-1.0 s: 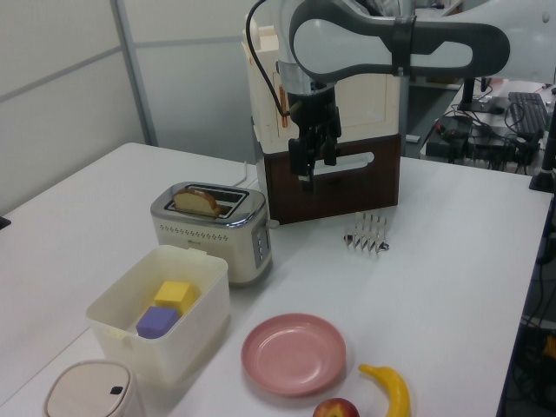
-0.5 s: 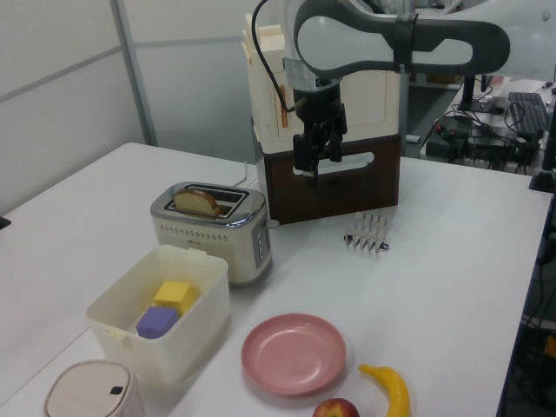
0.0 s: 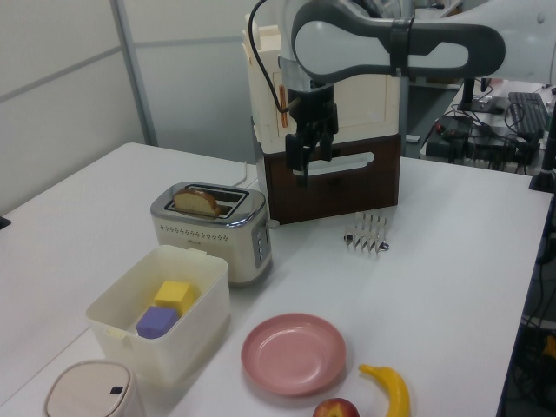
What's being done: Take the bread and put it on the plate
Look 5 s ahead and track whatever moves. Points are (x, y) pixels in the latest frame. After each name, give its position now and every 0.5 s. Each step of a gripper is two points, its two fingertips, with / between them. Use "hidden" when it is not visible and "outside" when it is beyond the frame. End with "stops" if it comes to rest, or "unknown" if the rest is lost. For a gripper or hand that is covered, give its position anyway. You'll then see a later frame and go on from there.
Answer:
slice of bread: (199, 218) (199, 218) (199, 218) (199, 218) (199, 218) (199, 218) (194, 186) (196, 153) (230, 168) (285, 233) (309, 299)
gripper: (325, 161)/(303, 184) (291, 159)/(268, 181) (255, 176)/(232, 197) (228, 185)/(206, 205) (212, 205)/(208, 210) (212, 206)/(210, 208) (206, 182)/(205, 184) (207, 134)/(205, 136) (239, 138)/(237, 140) (292, 201)/(291, 203) (305, 269)/(305, 271)

